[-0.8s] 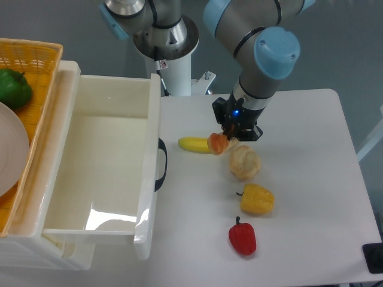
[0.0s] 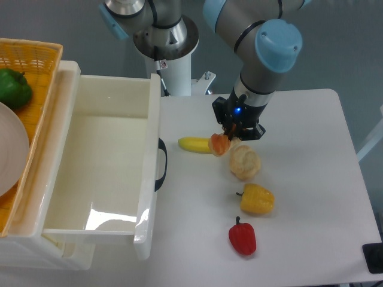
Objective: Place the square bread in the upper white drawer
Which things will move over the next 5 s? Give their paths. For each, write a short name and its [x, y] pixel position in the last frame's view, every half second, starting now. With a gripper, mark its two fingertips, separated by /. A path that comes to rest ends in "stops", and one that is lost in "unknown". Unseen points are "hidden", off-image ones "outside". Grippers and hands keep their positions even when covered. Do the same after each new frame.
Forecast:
orange-crusted square bread: [224, 142] [226, 144] [227, 146] [213, 134] [186, 125] [149, 126] [117, 134] [104, 135] [95, 135] stops
gripper: [231, 138]/[231, 138] [230, 146]/[230, 146] [234, 143]/[234, 143] [220, 132]/[220, 132] [190, 118]/[190, 118] [148, 121]/[148, 121] [123, 130]/[123, 129] [124, 137]/[100, 127] [124, 142]/[95, 130] [124, 142]/[94, 129] [130, 145]/[95, 130]

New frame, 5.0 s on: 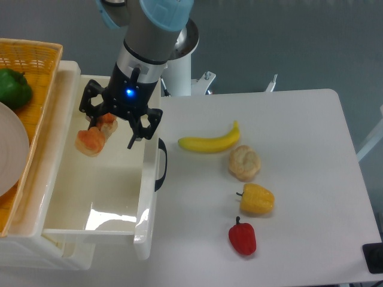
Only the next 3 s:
orange-crusted square bread: [96, 136] [95, 136] [104, 138] [112, 140] [117, 168] [124, 192] [127, 195]
gripper: [130, 145]/[95, 130] [134, 147]/[93, 130] [135, 147]/[94, 130] [155, 147]/[113, 134] [153, 149]/[112, 135] [152, 149]/[111, 135] [194, 148]/[152, 137]

